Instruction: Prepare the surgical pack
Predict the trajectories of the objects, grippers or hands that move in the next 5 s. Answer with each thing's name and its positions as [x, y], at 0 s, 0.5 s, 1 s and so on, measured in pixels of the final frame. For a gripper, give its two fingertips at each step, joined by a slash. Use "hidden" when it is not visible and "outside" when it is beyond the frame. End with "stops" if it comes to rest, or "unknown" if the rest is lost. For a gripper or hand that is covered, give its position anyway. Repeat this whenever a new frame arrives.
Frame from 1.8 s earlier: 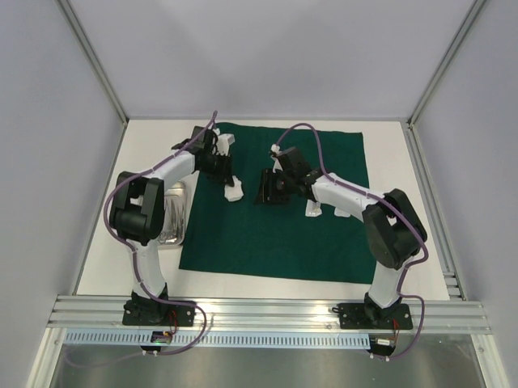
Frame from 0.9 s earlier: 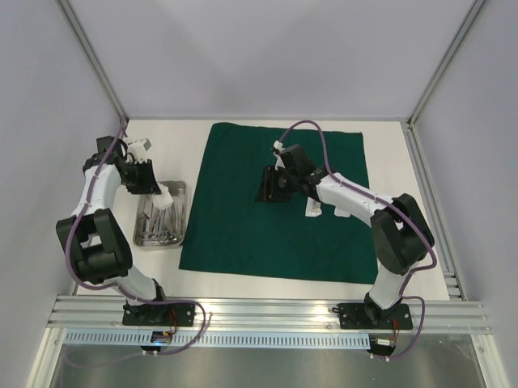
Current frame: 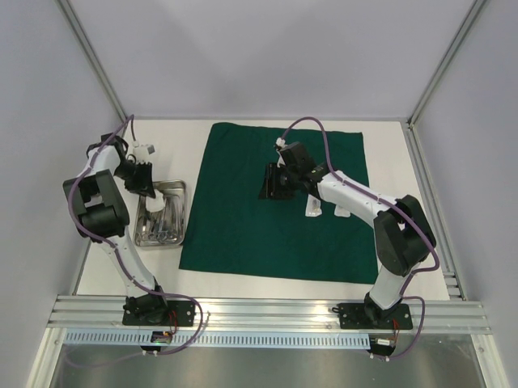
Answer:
white sealed packet: [314, 203] [314, 203] [314, 203] [314, 203] [314, 202] [315, 199] [280, 192] [234, 191] [218, 193] [193, 192] [173, 196]
robot's left gripper: [153, 196]/[155, 196] [147, 193]/[156, 195] [144, 188]/[157, 192] [141, 183]/[154, 187] [145, 193]/[159, 196] [152, 201]/[166, 203] [168, 197]/[180, 200] [200, 197]/[210, 203] [211, 200]/[216, 203] [208, 203]/[208, 203] [172, 203]/[172, 203]
robot's right gripper: [260, 197]/[271, 197] [269, 195]/[280, 196] [277, 189]/[290, 191] [307, 186]/[321, 190] [315, 202]/[326, 204] [318, 204]/[318, 204] [287, 189]/[287, 189] [225, 193]/[225, 193] [219, 198]/[219, 198] [216, 196]/[226, 195] [258, 185]/[273, 187]

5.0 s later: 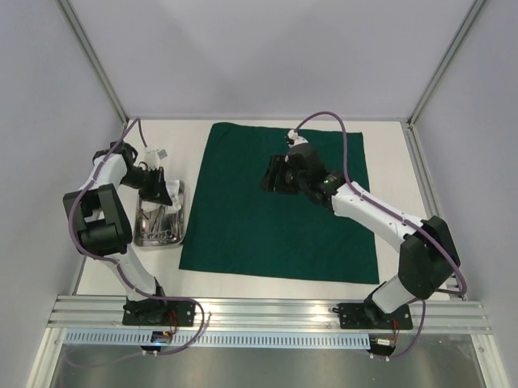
white sealed packet: [343, 203] [343, 203] [343, 203] [343, 203] [343, 203] [316, 190] [259, 182] [219, 188] [212, 191] [199, 194] [180, 200]
robot's left gripper: [172, 204]/[172, 204] [171, 207]/[171, 207] [161, 206]/[171, 204] [152, 198]/[164, 197] [154, 199]/[166, 198] [162, 198]/[173, 198] [187, 190]/[198, 196] [201, 191]/[210, 196] [207, 191]/[208, 191] [207, 193]/[207, 193] [171, 199]/[171, 199]
robot's right gripper: [261, 185]/[275, 186] [287, 183]/[302, 186] [335, 186]/[350, 193] [343, 202]/[353, 207] [344, 205]/[345, 205] [337, 197]/[337, 198] [256, 182]/[257, 182] [218, 192]/[218, 192] [213, 193]/[213, 193] [211, 193]/[215, 193] [213, 194]/[227, 194]

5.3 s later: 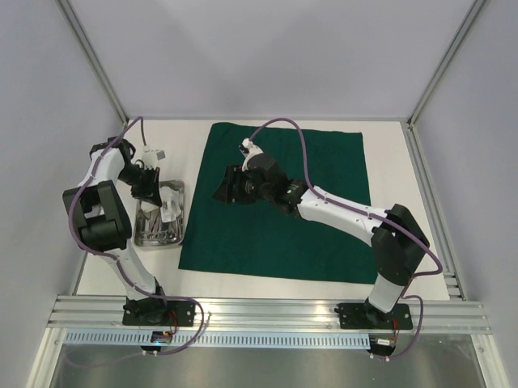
white gauze pad: [151, 200] [151, 200] [151, 200] [151, 200] [152, 199] [155, 198] [160, 192] [185, 186] [233, 194] [252, 208] [254, 209]
white sealed packet: [173, 202] [173, 202] [173, 202] [173, 202] [173, 203] [177, 204] [181, 198] [203, 197] [241, 213] [256, 228] [257, 230]
white sealed packet: [169, 204] [170, 202] [170, 201] [170, 202] [170, 202] [175, 203] [178, 197] [199, 196] [237, 212] [252, 227] [253, 230]
steel tray of instruments: [160, 213] [160, 213] [160, 213] [160, 214] [159, 214] [162, 214] [166, 208] [187, 204] [225, 214] [240, 226] [242, 227]
robot's left gripper: [162, 205]/[162, 205] [153, 201]/[164, 201] [127, 205]/[143, 207] [128, 226]/[138, 227] [137, 226]/[139, 226] [142, 226]/[142, 226] [149, 216]/[149, 216] [165, 215]/[165, 215] [208, 206]/[208, 206] [226, 215]/[226, 216] [223, 201]/[229, 214]
robot's right gripper: [214, 196]/[229, 196] [216, 197]/[230, 197] [217, 198]/[231, 197] [219, 199]/[233, 198] [221, 201]/[235, 200] [222, 200]/[236, 199] [240, 198]/[254, 198] [274, 197]/[287, 199] [282, 195]/[293, 195] [280, 205]/[289, 205] [275, 213]/[281, 212]

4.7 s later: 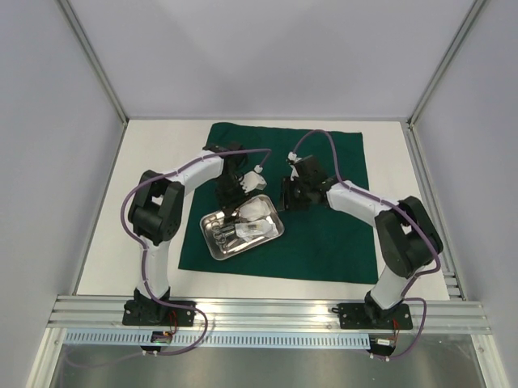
white gauze pad: [254, 209] [254, 209] [259, 203] [284, 195] [287, 199] [284, 206] [283, 207] [284, 206] [288, 199] [293, 191] [294, 189]
white sealed packet: [257, 230] [257, 230] [258, 223] [275, 213] [272, 212] [267, 216] [265, 217] [266, 216] [273, 213] [281, 207] [282, 206]
white sealed packet: [253, 230] [253, 230] [255, 222] [271, 210] [269, 208] [265, 213] [264, 214] [264, 214] [270, 210] [278, 204] [280, 203]
steel tray of instruments: [242, 227] [242, 227] [245, 217] [265, 201] [266, 199] [263, 203] [262, 205] [262, 204] [266, 200] [272, 195] [274, 193]
robot's left gripper: [226, 209]/[229, 217] [209, 189]/[220, 202] [187, 194]/[201, 201] [193, 196]/[201, 200] [195, 196]/[202, 200] [195, 196]/[202, 200] [195, 196]/[203, 200] [195, 197]/[205, 201] [192, 204]/[202, 208] [177, 208]/[188, 211] [172, 210]/[183, 212]
robot's right gripper: [278, 209]/[285, 209] [274, 212]/[280, 211] [278, 209]/[278, 209] [302, 206]/[302, 206] [297, 213]/[297, 213] [288, 223]/[292, 227] [313, 209]/[326, 221] [339, 218]/[349, 228] [339, 201]/[339, 201] [340, 161]/[354, 169] [230, 227]/[245, 216]

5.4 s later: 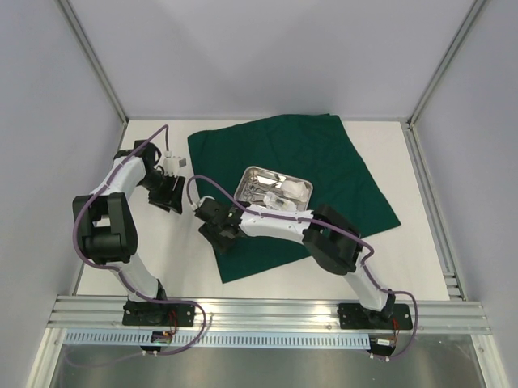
white gauze pad: [294, 189] [294, 192] [294, 192] [294, 192] [294, 192] [294, 192] [290, 195] [285, 198] [282, 199] [282, 199] [282, 203]
white sealed packet: [282, 206] [282, 209] [282, 209] [282, 209] [282, 209] [283, 209] [281, 214] [277, 218] [275, 220] [275, 220] [275, 224]
white sealed packet: [280, 203] [280, 206] [280, 206] [280, 206] [280, 206] [281, 206] [278, 211] [275, 216] [274, 217] [274, 217] [274, 222]
steel tray of instruments: [274, 193] [273, 196] [273, 196] [273, 196] [273, 196] [273, 196] [271, 201] [266, 206] [264, 208] [263, 208] [263, 213]
green surgical drape: [285, 193] [285, 195] [285, 196] [285, 196] [285, 196] [284, 196] [282, 200] [278, 205] stops
robot's left gripper: [171, 210]/[182, 212] [171, 210]/[182, 212] [170, 210]/[182, 212] [182, 180]/[197, 184] [192, 184]/[207, 190] [204, 186]/[204, 186] [196, 202]/[196, 202] [183, 214]/[183, 214] stops
robot's right gripper: [224, 247]/[235, 236] [225, 256]/[225, 256] [239, 281]/[240, 280] [311, 196]/[328, 197] [358, 214]/[373, 224] [360, 212]/[361, 213] [360, 211]/[361, 212] [342, 200]/[355, 206] [304, 214]/[309, 215] [297, 209]/[304, 210] [297, 220]/[298, 220]

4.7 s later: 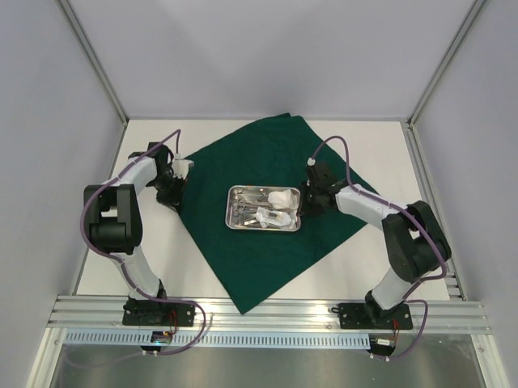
steel tray of instruments: [263, 208] [263, 216] [263, 217] [263, 217] [263, 217] [263, 217] [263, 217] [265, 202] [268, 192] hidden [269, 188]
green surgical drape: [276, 207] [276, 207] [276, 207] [276, 207] [276, 207] [278, 197] [279, 192] [279, 183] [278, 178] stops
robot's left gripper: [180, 212]/[180, 212] [181, 212]/[181, 212] [182, 211]/[182, 211] [182, 211]/[182, 211] [182, 211]/[182, 211] [182, 210]/[182, 210] [183, 209]/[183, 209] [185, 200]/[185, 200] [182, 198]/[187, 199] [180, 199]/[187, 201] [189, 198]/[196, 200]
robot's right gripper: [298, 214]/[301, 214] [298, 224]/[298, 224] [263, 244]/[279, 235] [246, 303]/[251, 285] [247, 297]/[247, 297] [258, 255]/[258, 255] [271, 211]/[271, 211] [272, 170]/[272, 170] [274, 156]/[274, 156] [278, 156]/[278, 156] [280, 151]/[284, 151]

